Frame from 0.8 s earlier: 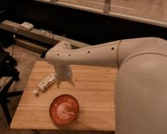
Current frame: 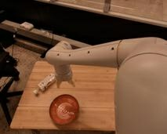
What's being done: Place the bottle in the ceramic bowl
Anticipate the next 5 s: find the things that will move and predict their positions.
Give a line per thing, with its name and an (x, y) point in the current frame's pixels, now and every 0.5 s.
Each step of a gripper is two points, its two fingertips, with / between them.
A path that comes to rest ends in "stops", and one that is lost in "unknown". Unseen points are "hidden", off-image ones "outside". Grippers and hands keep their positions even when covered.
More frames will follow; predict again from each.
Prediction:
robot's right gripper: (59, 88)/(75, 86) (58, 88)/(75, 86) (58, 88)/(75, 86) (58, 88)/(75, 86) (53, 87)/(69, 84) (43, 82)/(58, 80) (42, 81)/(56, 80) (42, 79)/(55, 81) (40, 80)/(53, 81) (38, 81)/(51, 82) (40, 81)/(53, 82)

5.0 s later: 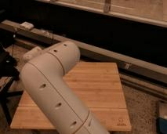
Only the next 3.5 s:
small clear bottle with white label: hidden hidden (48, 86) (51, 92) (55, 102) (60, 104) (62, 105) (64, 105)
robot's right gripper: (40, 81)/(53, 82) (44, 84)/(51, 84) (48, 83)/(49, 83) (53, 88)/(54, 88) (55, 98)/(60, 98) (53, 101)/(70, 100) (54, 98)/(73, 97) (54, 97)/(73, 96)

